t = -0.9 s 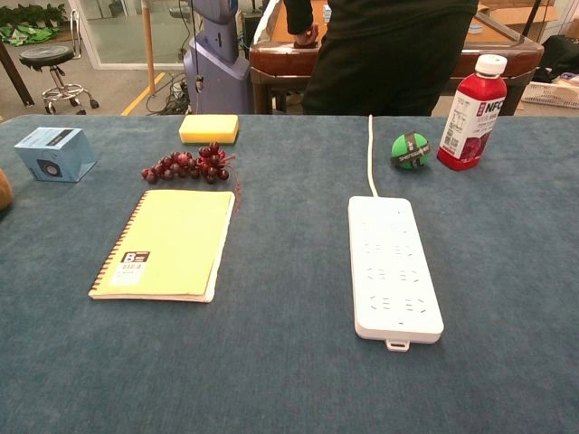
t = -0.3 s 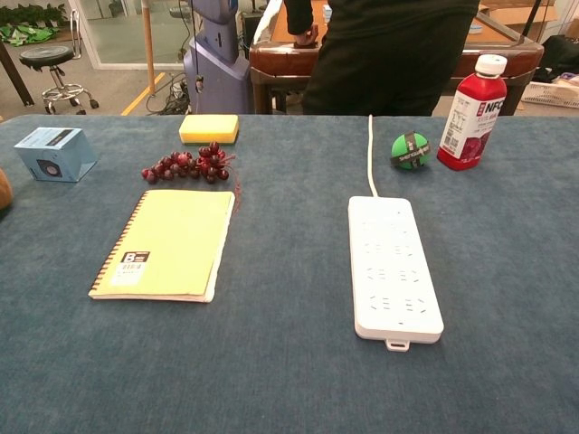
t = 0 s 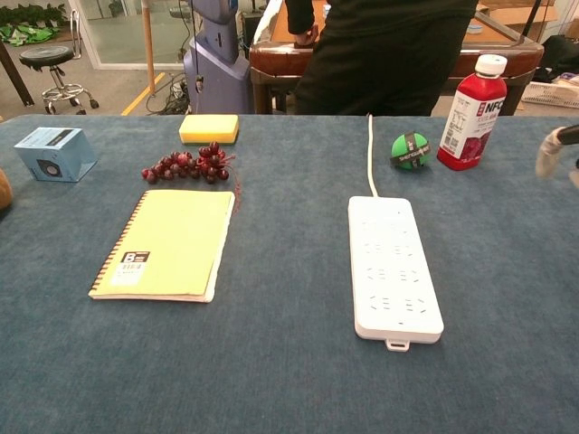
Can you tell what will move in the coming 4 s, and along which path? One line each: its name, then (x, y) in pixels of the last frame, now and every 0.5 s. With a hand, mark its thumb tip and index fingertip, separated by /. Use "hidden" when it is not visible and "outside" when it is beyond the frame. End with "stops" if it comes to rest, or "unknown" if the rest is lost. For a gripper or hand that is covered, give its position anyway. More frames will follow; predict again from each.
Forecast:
five-fingered robot hand: (574, 175)/(543, 175) (474, 167)/(441, 181) (423, 188)/(401, 203) (412, 194)/(390, 210) (404, 197)/(385, 214) (404, 195)/(385, 214) (423, 191)/(403, 207) (521, 164)/(498, 171) (577, 147)/(555, 150)

